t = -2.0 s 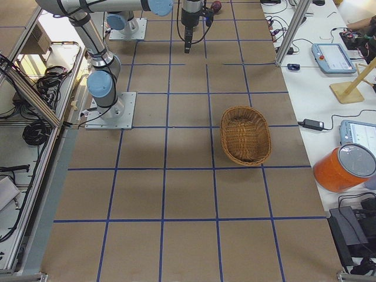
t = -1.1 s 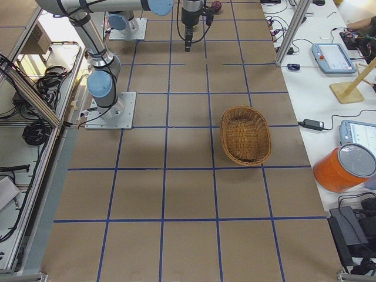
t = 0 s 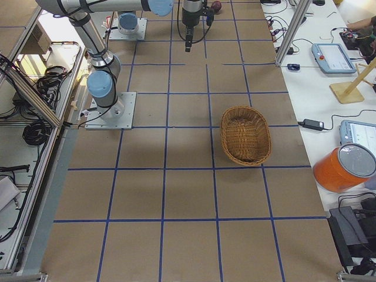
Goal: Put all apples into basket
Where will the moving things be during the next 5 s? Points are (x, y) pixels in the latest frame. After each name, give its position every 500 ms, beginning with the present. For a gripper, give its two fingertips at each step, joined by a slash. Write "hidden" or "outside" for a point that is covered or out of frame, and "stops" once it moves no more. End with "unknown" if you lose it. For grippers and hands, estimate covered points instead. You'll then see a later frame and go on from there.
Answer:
green apple: hidden hidden (204, 28) (206, 41) (207, 57) (207, 59) (207, 59) (207, 59) (207, 59) (210, 59) (213, 58)
robot's left gripper: (192, 18)/(188, 25) (193, 20)/(191, 26) (201, 21)/(202, 28) (204, 41)/(207, 47) (203, 56)/(208, 62) (204, 48)/(210, 55) (206, 18)/(210, 25) outside/(203, 5) outside (189, 3)/(187, 9) (188, 7)/(186, 13)
robot's right gripper: (189, 40)/(188, 52) (189, 40)/(188, 52) (190, 40)/(189, 52) (195, 44)/(194, 56) (207, 56)/(206, 68) (215, 62)/(214, 74) (210, 50)/(212, 61) (205, 42)/(208, 53) (203, 48)/(207, 59) (205, 53)/(208, 63) (210, 55)/(213, 64)

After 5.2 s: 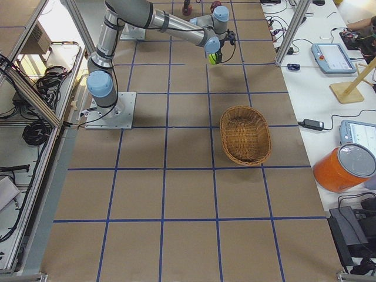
green apple: (214, 58) (232, 76) (237, 114) (241, 141) (241, 149) (241, 153) stops
red-yellow apple: (187, 9) (197, 9) (203, 26) (207, 42) (206, 56) (206, 60) (206, 60) (206, 60) (206, 61) (207, 62) (219, 70)
robot's left gripper: (189, 8)/(187, 13) (199, 6)/(199, 11) (205, 19)/(208, 24) (205, 46)/(210, 51) (204, 56)/(209, 61) (212, 39)/(219, 44) (221, 10)/(224, 17) outside/(220, 2) outside/(218, 2) (217, 1)/(218, 6) (215, 3)/(218, 9)
robot's right gripper: (216, 54)/(218, 63) (235, 72)/(236, 83) (239, 114)/(241, 126) (243, 139)/(245, 151) (246, 143)/(248, 156) (247, 126)/(250, 140) (234, 68)/(237, 81) (214, 46)/(214, 57) (206, 48)/(205, 59) (204, 52)/(203, 63) (210, 56)/(209, 65)

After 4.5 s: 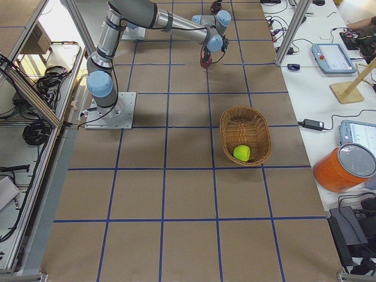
red-yellow apple: (206, 61) (218, 69) (230, 77) (239, 97) (243, 126) (240, 132) (238, 137) stops
dark red apple: (216, 6) (216, 6) (216, 6) (216, 6) (217, 10) (213, 26) (208, 42) (205, 50) hidden hidden (204, 59)
robot's left gripper: (217, 0)/(219, 6) (216, 3)/(218, 9) (215, 4)/(217, 9) (216, 0)/(218, 6) (217, 5)/(220, 11) (212, 19)/(219, 25) (205, 38)/(213, 45) (202, 49)/(209, 56) (201, 42)/(206, 50) (195, 14)/(196, 22) outside
robot's right gripper: (204, 52)/(203, 62) (209, 56)/(208, 65) (228, 60)/(226, 69) (240, 93)/(241, 103) (242, 124)/(244, 135) (239, 130)/(241, 141) (236, 129)/(239, 141) (238, 113)/(241, 128) (234, 79)/(236, 93) (229, 62)/(230, 75) (219, 49)/(218, 59)

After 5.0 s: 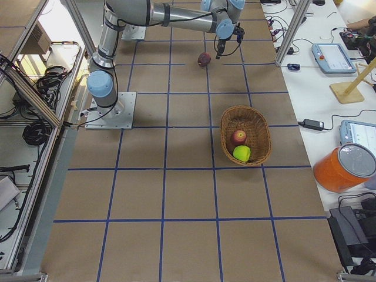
dark red apple: (204, 59) (203, 58) (203, 58) (203, 58) (204, 59) (204, 60) (205, 60) (208, 61) (222, 73) (238, 88) (242, 108)
robot's right gripper: (219, 49)/(217, 59) (209, 47)/(207, 57) (204, 44)/(203, 54) (202, 46)/(204, 56) (201, 50)/(204, 60) (203, 51)/(207, 60) (204, 53)/(208, 61) (204, 57)/(208, 64) (215, 60)/(217, 66) (236, 84)/(237, 93) (241, 111)/(244, 121)

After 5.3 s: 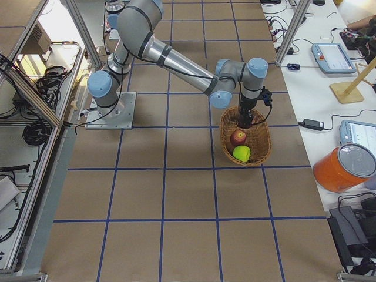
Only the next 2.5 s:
robot's right gripper: (242, 116)/(245, 126) (241, 107)/(244, 120) (226, 80)/(225, 94) (208, 53)/(207, 66) (195, 42)/(194, 54) (194, 37)/(193, 49)

